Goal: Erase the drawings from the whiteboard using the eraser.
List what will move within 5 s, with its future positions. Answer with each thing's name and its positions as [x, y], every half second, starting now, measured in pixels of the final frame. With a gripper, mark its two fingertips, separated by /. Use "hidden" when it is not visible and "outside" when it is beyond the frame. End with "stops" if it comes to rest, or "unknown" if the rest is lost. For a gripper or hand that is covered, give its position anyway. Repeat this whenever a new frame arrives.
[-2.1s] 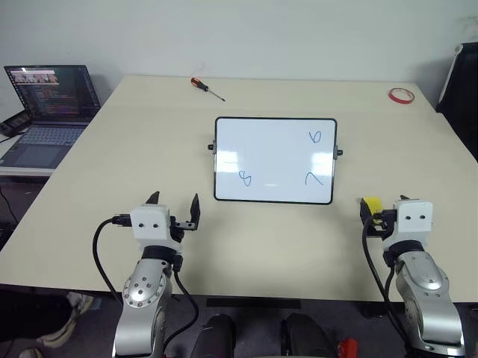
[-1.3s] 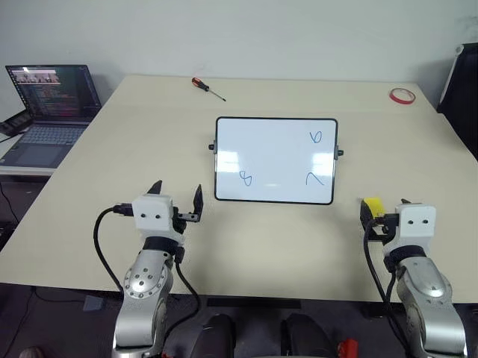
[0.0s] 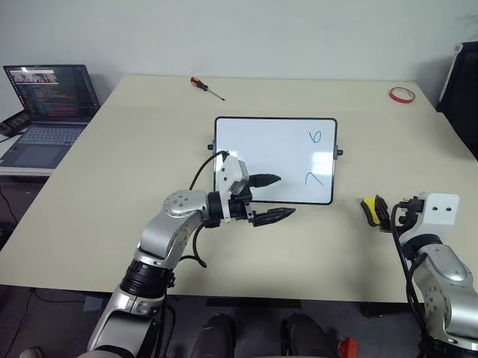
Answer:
yellow and black eraser: [374, 211] [374, 211] [374, 211] [374, 211] [375, 211] [375, 211] [375, 208] [374, 196] [361, 155] [338, 127] [326, 136]
left gripper: [281, 178]/[296, 210] [293, 194]/[302, 227] [292, 191]/[301, 223] [294, 188]/[304, 220] [296, 186]/[306, 219] [297, 185]/[308, 218] [294, 180]/[307, 212] [274, 157]/[294, 184] [264, 151]/[288, 175] [268, 148]/[292, 172] [268, 148]/[293, 171]
right gripper: [376, 195]/[418, 196] [366, 193]/[407, 194] [360, 203]/[399, 199] [358, 207]/[396, 200] [359, 205]/[393, 200] [361, 203]/[389, 200] [362, 199]/[385, 198] [360, 187]/[383, 188] [348, 149]/[371, 151] [325, 122]/[347, 123] [313, 132]/[335, 130]

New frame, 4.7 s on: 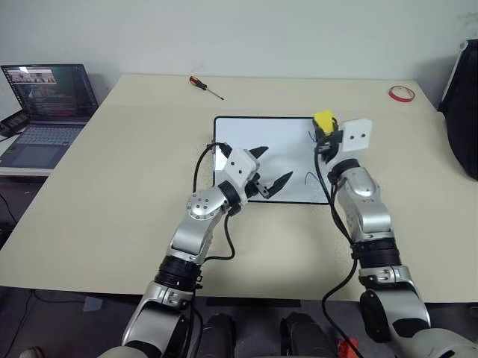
yellow and black eraser: [326, 124] [326, 143] [327, 150] [326, 141] [326, 148] [338, 163] [324, 162] [316, 170] [322, 193] [327, 187] [330, 188]
left gripper: [269, 148]/[293, 172] [268, 148]/[293, 171] [268, 149]/[293, 172] [269, 151]/[294, 174] [269, 152]/[294, 175] [269, 160]/[294, 183] [270, 174]/[294, 198] [270, 179]/[293, 204] [268, 182]/[291, 207] [270, 186]/[293, 211] [271, 186]/[295, 211]
right gripper: [313, 120]/[335, 119] [313, 140]/[335, 138] [314, 147]/[335, 145] [314, 137]/[336, 136] [314, 145]/[335, 142] [324, 157]/[347, 157] [311, 159]/[333, 156] [304, 169]/[325, 163] [311, 193]/[330, 186] [316, 188]/[335, 181] [319, 188]/[339, 181]

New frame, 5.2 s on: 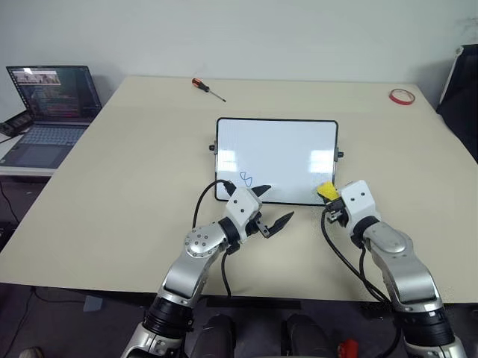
yellow and black eraser: [332, 195] [330, 187] [314, 169] [284, 176] [254, 182] [252, 171] [265, 186] [254, 186] [255, 180] [285, 180] [327, 178]
left gripper: [271, 186]/[294, 211] [253, 183]/[278, 206] [221, 184]/[250, 201] [213, 182]/[243, 198] [205, 180]/[236, 195] [202, 179]/[235, 192] [208, 176]/[240, 191] [208, 176]/[240, 190] [208, 179]/[239, 192] [220, 172]/[248, 190] [259, 172]/[279, 199]
right gripper: [321, 196]/[341, 189] [319, 187]/[339, 180] [303, 169]/[323, 162] [274, 177]/[291, 168] [245, 184]/[259, 173] [244, 174]/[258, 162] [256, 189]/[270, 177] [246, 189]/[259, 177] [247, 183]/[259, 171] [275, 182]/[289, 171] [315, 178]/[333, 170]

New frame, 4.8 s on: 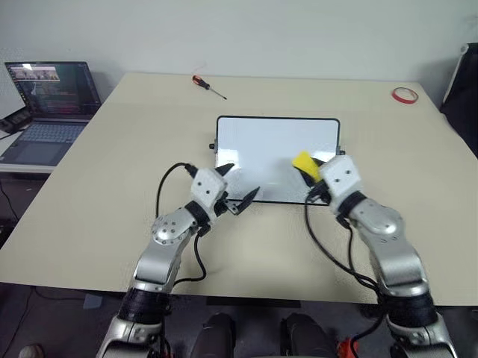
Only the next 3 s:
yellow and black eraser: [308, 166] [355, 195] [371, 209] [370, 210] [371, 211] stops
left gripper: [235, 164]/[260, 186] [296, 185]/[307, 218] [318, 195]/[323, 233] [315, 195]/[320, 232] [313, 195]/[318, 231] [292, 179]/[303, 211] [258, 152]/[281, 179]
right gripper: [297, 168]/[314, 158] [342, 193]/[363, 187] [358, 205]/[380, 200] [357, 206]/[379, 201] [356, 208]/[384, 200] [359, 198]/[394, 192] [364, 181]/[404, 180]

